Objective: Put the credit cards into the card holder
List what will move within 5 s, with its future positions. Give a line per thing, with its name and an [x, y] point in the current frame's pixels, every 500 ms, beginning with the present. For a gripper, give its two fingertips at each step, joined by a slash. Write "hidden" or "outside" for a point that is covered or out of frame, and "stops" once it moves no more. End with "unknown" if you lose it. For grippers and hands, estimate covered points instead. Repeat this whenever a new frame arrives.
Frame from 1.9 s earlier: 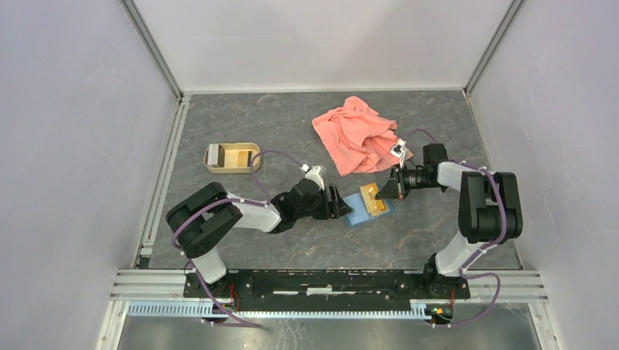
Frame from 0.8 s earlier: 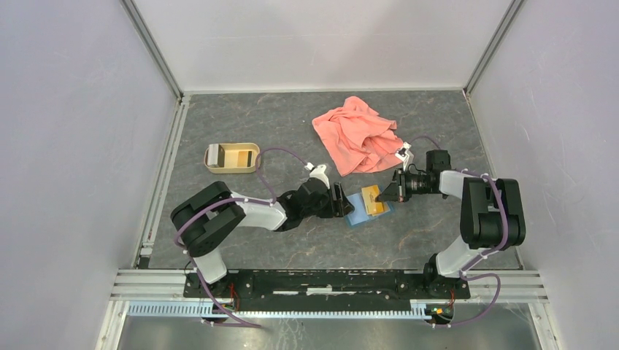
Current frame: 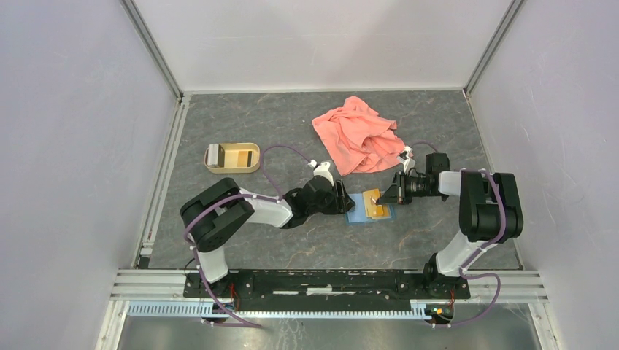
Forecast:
gold credit card: [375, 204] [376, 205] [377, 207] [377, 208] [373, 209] [365, 210] stops
robot's left gripper: [342, 205]/[353, 204] [343, 204]/[353, 204] [343, 203]/[353, 203] [343, 203]/[352, 203] [344, 203]/[352, 203] [344, 203]/[352, 203] [344, 203]/[352, 203] [344, 206]/[351, 206] [343, 209]/[350, 209] [336, 214]/[343, 215] [312, 197]/[328, 202]
robot's right gripper: [377, 202]/[377, 202] [376, 203]/[376, 203] [378, 207]/[378, 207] [377, 207]/[377, 207] [371, 209]/[371, 209] [365, 207]/[369, 209] [365, 207]/[372, 206] [361, 211]/[368, 207] [365, 215]/[372, 205] [370, 214]/[377, 198] [379, 186]/[380, 186]

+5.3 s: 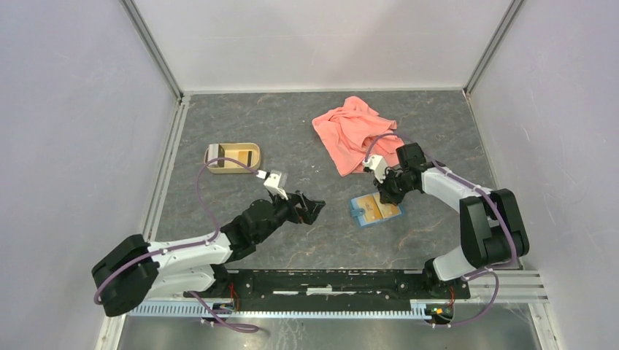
blue card holder: [376, 209] [370, 213] [369, 214] [368, 214] [368, 214] [368, 214] [366, 214] [366, 214] [366, 212] [372, 212] [385, 219]
gold credit card: [368, 210] [360, 213] [359, 213] hidden hidden hidden [357, 214] [356, 213] [357, 211] [359, 208] hidden
robot's left gripper: [304, 196]/[323, 201] [325, 219]/[340, 224] [334, 214]/[353, 220] [342, 209]/[361, 215] [336, 207]/[351, 212] [333, 207]/[343, 210] [330, 207]/[335, 208] [333, 208]/[333, 208] [340, 203]/[340, 203] [357, 196]/[357, 196] [395, 206]/[395, 206]
robot's right gripper: [381, 201]/[381, 201] [369, 210]/[369, 210] [373, 203]/[373, 202] [385, 188]/[386, 186] [384, 188]/[385, 187] [384, 190]/[385, 188] [383, 192]/[384, 190] [384, 195]/[386, 191] [388, 203]/[392, 198] [391, 203]/[394, 201] [399, 200]/[402, 199]

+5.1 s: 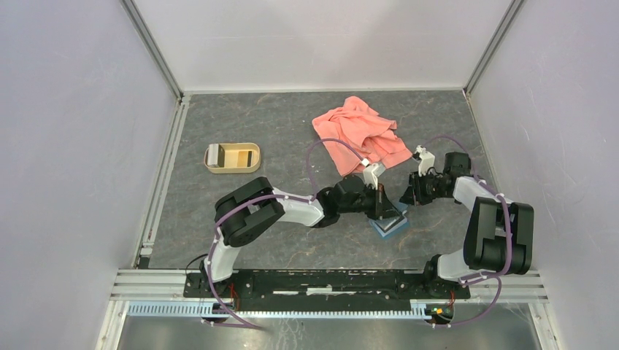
blue card holder: [389, 220] [390, 221] [390, 221] [391, 223] [392, 224] [393, 224] [394, 225] [391, 225] [380, 215] [375, 204] [373, 201]
robot's left gripper: [401, 214]/[401, 214] [400, 223]/[406, 225] [400, 227]/[407, 232] [371, 196]/[382, 204] [366, 208]/[379, 218] [372, 213]/[385, 221] [375, 224]/[385, 226] [379, 227]/[382, 226] [362, 216]/[363, 215] [363, 207]/[363, 205] [361, 205]/[361, 203]
robot's right gripper: [400, 200]/[404, 199] [405, 196]/[409, 194] [401, 193]/[405, 190] [391, 207]/[393, 204] [397, 221]/[398, 218] [397, 221]/[398, 218] [397, 221]/[399, 218] [397, 222]/[400, 215] [390, 236]/[385, 208] [382, 230]/[374, 206] [376, 211]/[374, 202]

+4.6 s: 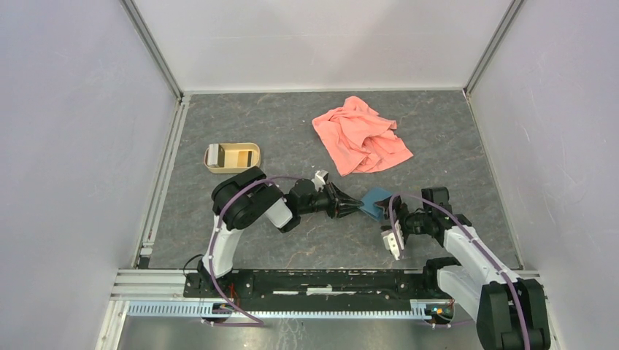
blue card holder: [375, 203] [371, 200] [366, 196] [363, 211] [362, 214] [362, 214] [362, 214] [362, 214] [366, 212] [369, 211] [371, 210]
robot's left gripper: [363, 206]/[363, 205] [361, 205]/[361, 203] [350, 207]/[353, 192] [317, 172]/[334, 179] [327, 201]/[341, 208] [343, 213]/[351, 217] [343, 216]/[351, 219] [343, 218]/[351, 220] [355, 222]/[360, 223] [367, 222]/[374, 224] [368, 195]/[371, 196]
robot's right gripper: [380, 227]/[373, 205] [375, 207]/[375, 200] [374, 199]/[375, 194] [367, 209]/[368, 204] [379, 198]/[388, 184] [376, 207]/[381, 194] [373, 210]/[378, 196] [377, 203]/[377, 202] [375, 196]/[375, 196] stops

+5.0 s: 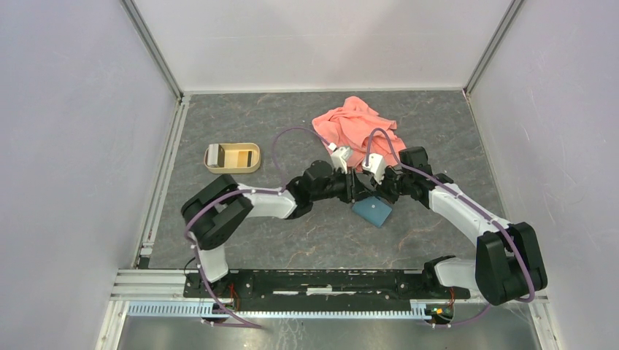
robot's right gripper: [373, 192]/[373, 192] [374, 191]/[374, 191] [374, 201]/[374, 201] [374, 203]/[374, 203] [372, 204]/[372, 204] [372, 205]/[372, 205] [376, 206]/[376, 206] [376, 209]/[376, 208] [376, 217]/[376, 211] [376, 200]/[380, 185] [373, 204]/[378, 187]

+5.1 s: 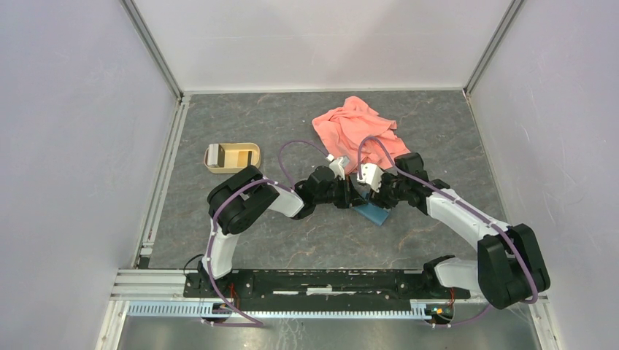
robot's right gripper: [372, 202]/[377, 187] [375, 199]/[377, 193] [375, 198]/[375, 198] [373, 202]/[373, 202] [374, 202]/[374, 202] [374, 202]/[374, 202] [373, 203]/[373, 203] [374, 206]/[374, 204] [373, 208]/[374, 204] [371, 207]/[372, 204] [369, 217]/[371, 203]

